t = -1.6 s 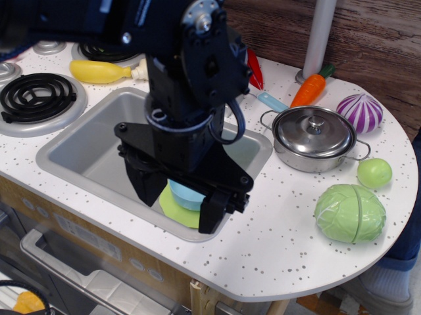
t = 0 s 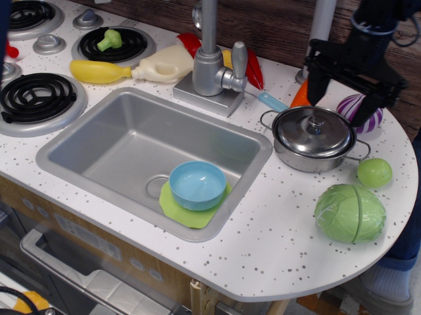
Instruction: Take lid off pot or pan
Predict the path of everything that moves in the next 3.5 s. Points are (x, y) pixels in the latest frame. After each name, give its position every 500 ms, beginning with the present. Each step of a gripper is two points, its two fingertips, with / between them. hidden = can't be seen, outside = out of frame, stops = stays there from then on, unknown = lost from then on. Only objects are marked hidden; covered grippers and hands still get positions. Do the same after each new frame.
steel pot lid: (314, 131) (314, 131) (314, 130) (312, 129) (302, 128) (281, 127) (261, 180) (259, 196)
black robot gripper: (312, 104)/(357, 126) (303, 114)/(340, 129) (300, 121)/(326, 130) (307, 122)/(319, 126) (300, 116)/(313, 123) (276, 116)/(292, 124) (253, 168)/(270, 179) (250, 186)/(267, 194)

